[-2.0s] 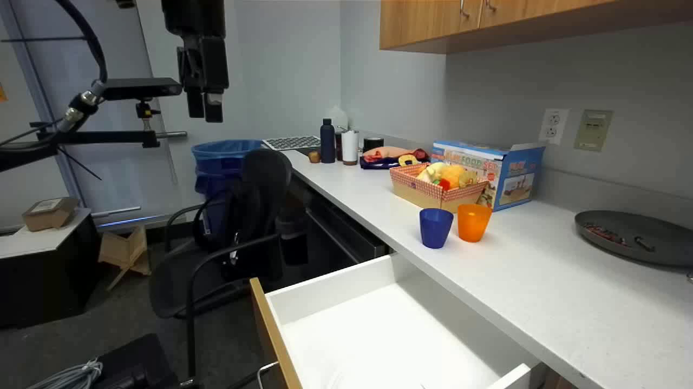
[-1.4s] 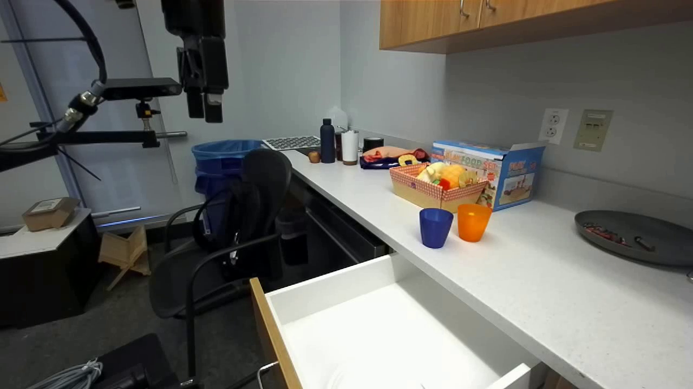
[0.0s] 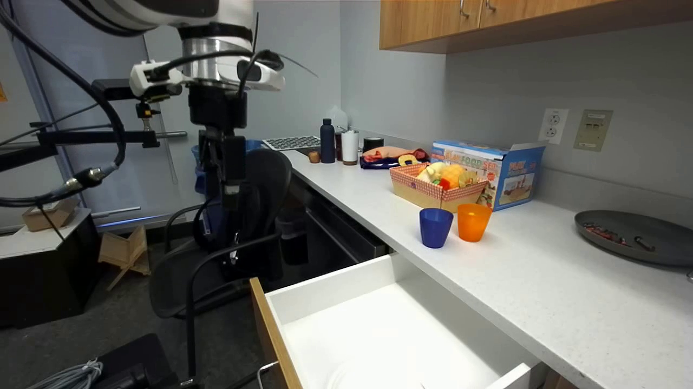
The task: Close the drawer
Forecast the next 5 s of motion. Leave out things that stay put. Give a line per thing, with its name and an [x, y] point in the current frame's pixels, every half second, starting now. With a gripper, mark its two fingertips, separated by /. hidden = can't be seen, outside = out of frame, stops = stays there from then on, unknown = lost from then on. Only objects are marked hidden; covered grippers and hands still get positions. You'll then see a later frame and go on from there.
white drawer with wooden front: [381, 336] [381, 336] [381, 336] [382, 336] [384, 336] [385, 336] [391, 335] [396, 335] [408, 334] [422, 333] [434, 332]
white plate: [377, 388] [377, 388] [378, 388] [379, 388] [380, 388] [383, 388] [394, 385] [404, 382] [432, 370] [463, 355] [484, 345]
gripper: [228, 208]/[212, 195] [229, 275]/[216, 252] [243, 298]/[231, 271] [245, 295]/[232, 269] [246, 321]/[234, 293] [258, 363]/[246, 326] [267, 378]/[256, 340] [295, 363]/[282, 328] [330, 348]/[316, 316] [371, 334]/[355, 304] [400, 321]/[383, 294]

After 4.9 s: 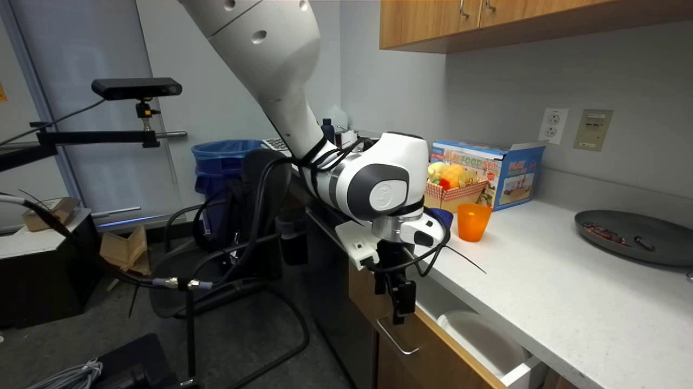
white drawer with wooden front: [432, 332] [446, 333] [457, 332] [458, 332] stops
gripper: [397, 322]/[380, 295] [415, 313]/[400, 287] [426, 309]/[412, 286] [426, 305]/[411, 284] [401, 309]/[382, 289] [396, 309]/[377, 289] [405, 316]/[386, 294] [424, 314]/[403, 291] [436, 316]/[414, 294] stops

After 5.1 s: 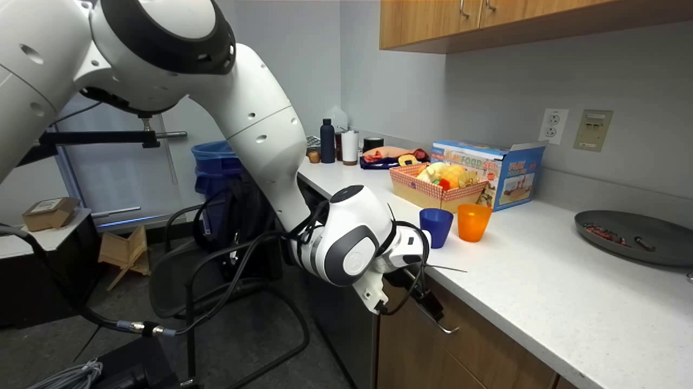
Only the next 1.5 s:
gripper: [438, 317]/[416, 296] [428, 314]/[405, 292] [419, 296]/[396, 274] [409, 285]/[386, 265]

